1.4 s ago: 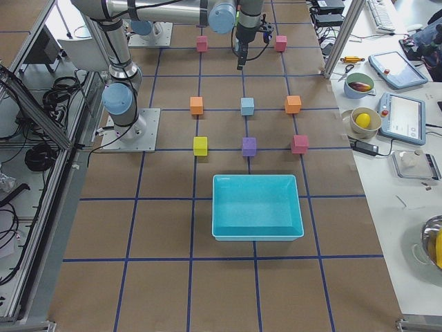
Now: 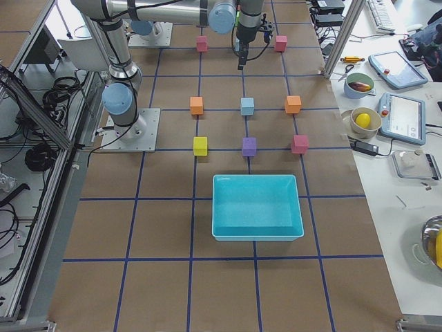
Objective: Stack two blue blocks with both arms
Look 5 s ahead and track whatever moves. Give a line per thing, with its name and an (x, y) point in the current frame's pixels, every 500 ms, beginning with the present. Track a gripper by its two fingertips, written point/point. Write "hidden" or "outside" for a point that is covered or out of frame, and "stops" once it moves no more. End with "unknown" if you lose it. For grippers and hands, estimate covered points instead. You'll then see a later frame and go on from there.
light blue block: (247, 107) (247, 107) (247, 107) (247, 107) (247, 107) (247, 107) (247, 107) (237, 91) (223, 70) (214, 70) (212, 71)
right gripper: (240, 70)/(240, 64) (243, 76)/(243, 70) (245, 83)/(245, 77) (247, 91)/(247, 84) (248, 103)/(248, 96) (248, 111)/(248, 103) (247, 111)/(247, 104) (237, 95)/(237, 88) (222, 74)/(223, 67) (213, 73)/(214, 67) (214, 73)/(214, 67)
left gripper: outside outside outside outside outside (236, 37)/(236, 31) (238, 44)/(238, 38) (239, 46)/(239, 40) (240, 46)/(240, 40) (241, 45)/(241, 39) (238, 43)/(238, 37)

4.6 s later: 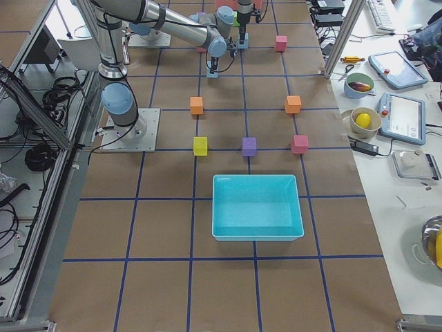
light blue block: (243, 41) hidden hidden hidden hidden (213, 57) (213, 58) stops
right gripper: (211, 74)/(212, 68) (214, 73)/(215, 67) (217, 71)/(218, 65) (222, 71)/(222, 65) (231, 72)/(231, 66) (240, 74)/(240, 68) (239, 72)/(239, 65) (237, 68)/(237, 63) stops
left gripper: (242, 44)/(242, 39) (237, 42)/(237, 37) (232, 41)/(232, 35) (226, 42)/(226, 36) (219, 51)/(220, 45) (212, 59)/(213, 53) (211, 63)/(212, 56) (211, 66)/(212, 59) (211, 68)/(211, 60) outside outside

